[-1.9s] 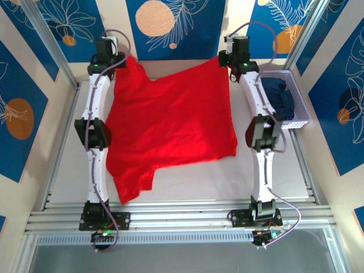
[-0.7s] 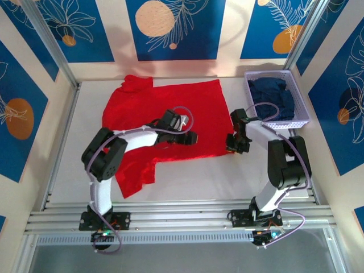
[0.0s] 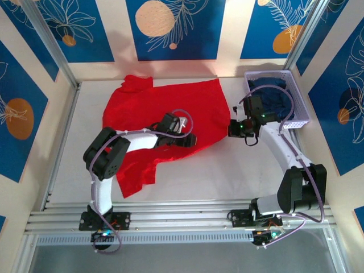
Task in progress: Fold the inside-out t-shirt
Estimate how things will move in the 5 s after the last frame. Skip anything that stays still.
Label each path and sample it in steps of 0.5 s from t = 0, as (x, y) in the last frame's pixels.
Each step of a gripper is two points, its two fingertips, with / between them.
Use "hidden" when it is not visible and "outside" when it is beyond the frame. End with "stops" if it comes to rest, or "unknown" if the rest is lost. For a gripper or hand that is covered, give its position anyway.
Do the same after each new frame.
robot's left gripper: (181, 140)/(194, 141) (181, 140)/(193, 141) (184, 145)/(196, 150) (207, 141)/(208, 141) (204, 140)/(204, 140) (205, 141)/(205, 141) (205, 141)/(205, 141) (209, 140)/(209, 140) stops
robot's right gripper: (230, 131)/(231, 131) (212, 131)/(213, 131) (218, 131)/(219, 131) (218, 130)/(218, 130) (228, 123)/(232, 123) (208, 134)/(216, 135) (217, 135)/(219, 136) (223, 116)/(223, 116) (233, 116)/(239, 116) (213, 129)/(220, 129) (217, 129)/(217, 129)

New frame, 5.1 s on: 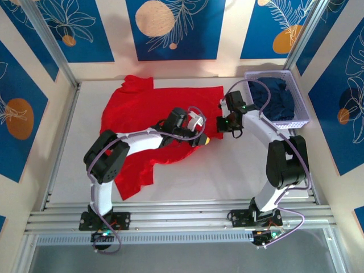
robot's left gripper: (209, 140)/(209, 140) (207, 143)/(207, 143) (207, 143)/(207, 143) (207, 143)/(207, 143) (214, 152)/(214, 152) (209, 157)/(211, 160) (210, 156)/(215, 161) (190, 149)/(197, 154) (126, 176)/(138, 175) (115, 196)/(126, 193) (120, 199)/(128, 195)
robot's right gripper: (221, 128)/(221, 128) (231, 127)/(233, 127) (214, 132)/(220, 134) (216, 133)/(217, 133) (231, 134)/(231, 134) (229, 143)/(229, 143) (228, 147)/(228, 148) (232, 139)/(232, 139) (231, 133)/(231, 133) stops

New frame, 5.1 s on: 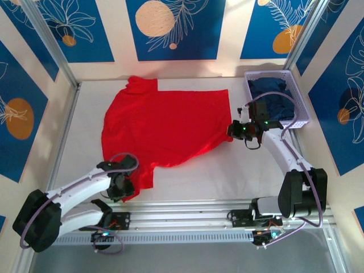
red t-shirt: (159, 131) (159, 130) (152, 98) (151, 108) (160, 126) (167, 131) (166, 139) (167, 139) (168, 136) (169, 133) (169, 128)
robot's left gripper: (121, 198)/(128, 196) (124, 185)/(124, 185) (72, 80)/(72, 80) outside (63, 31)/(63, 31) (117, 56)/(127, 54) (125, 99)/(137, 94) (141, 128)/(153, 124) (134, 148)/(147, 144) (139, 152)/(152, 148) (144, 131)/(158, 128)
robot's right gripper: (229, 131)/(229, 131) (230, 130)/(230, 130) (255, 67)/(255, 67) (298, 58)/(298, 58) (280, 52)/(280, 52) (233, 67)/(239, 68) (229, 121)/(238, 123) (238, 160)/(247, 164) (241, 159)/(242, 159) (243, 147)/(243, 147) (244, 134)/(244, 134)

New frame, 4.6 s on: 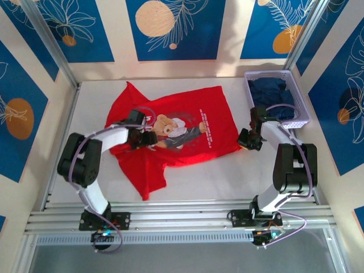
red t-shirt: (169, 132) (169, 127) (169, 122) (169, 122) (168, 122) (168, 123) (168, 123) (168, 123) (168, 123) (168, 123) (167, 107)
robot's left gripper: (141, 145)/(154, 142) (142, 137)/(156, 135) (132, 171)/(144, 170) (140, 167)/(140, 167) (135, 157)/(135, 157) (125, 170)/(136, 170) (134, 180)/(145, 180) (135, 178)/(144, 180) (139, 179)/(143, 181) (140, 172)/(140, 172) (115, 111)/(115, 111)
robot's right gripper: (243, 146)/(243, 146) (244, 134)/(244, 134) (243, 135)/(243, 135) (243, 134)/(243, 134) (243, 134)/(243, 134) (242, 134)/(242, 134) (241, 134)/(242, 134) (241, 134)/(241, 134) (241, 134)/(241, 135) (241, 131)/(241, 131) (247, 103)/(247, 103)

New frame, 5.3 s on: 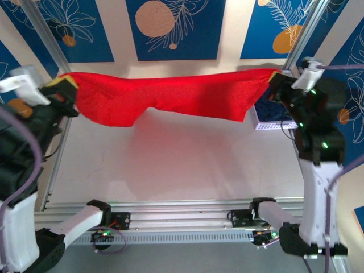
red t-shirt: (166, 96) (170, 112) (175, 128) (165, 126) (163, 126) (165, 128) (167, 129) (170, 131) stops
robot's left gripper: (70, 76)/(70, 76) (16, 41)/(16, 41) (110, 51)/(110, 51) (121, 89)/(134, 85) (120, 118)/(134, 111) (122, 136)/(136, 129) (129, 150)/(143, 144) (139, 146)/(153, 141) (138, 150)/(153, 146) (123, 186)/(137, 182) (129, 200)/(138, 198)
robot's right gripper: (275, 73)/(276, 73) (313, 70)/(313, 70) (249, 64)/(249, 64) (219, 93)/(225, 95) (217, 128)/(223, 130) (236, 142)/(240, 144) (232, 142)/(239, 145) (244, 154)/(251, 158) (246, 158)/(249, 160) (247, 155)/(247, 155) (246, 153)/(247, 153)

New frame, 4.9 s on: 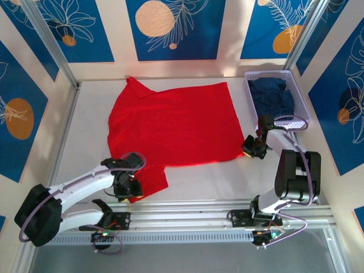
red t-shirt: (170, 132) (170, 132) (170, 127) (171, 122) (171, 119) (169, 117) (168, 117) (169, 117) (170, 115) stops
robot's left gripper: (128, 199)/(138, 196) (132, 200)/(133, 200) (130, 175)/(130, 175) (126, 150)/(126, 150) (125, 133)/(125, 133) (122, 129)/(122, 129) (120, 127)/(120, 127) (121, 121)/(121, 121) (124, 112)/(124, 112) (118, 115)/(126, 111) (135, 130)/(144, 127)
robot's right gripper: (246, 153)/(247, 153) (246, 153)/(246, 153) (246, 150)/(247, 150) (246, 136)/(246, 136) (244, 130)/(244, 130) (242, 123)/(242, 123) (238, 119)/(239, 119) (236, 118)/(238, 119) (231, 111)/(237, 113) (222, 117)/(228, 119) (219, 122)/(225, 123)

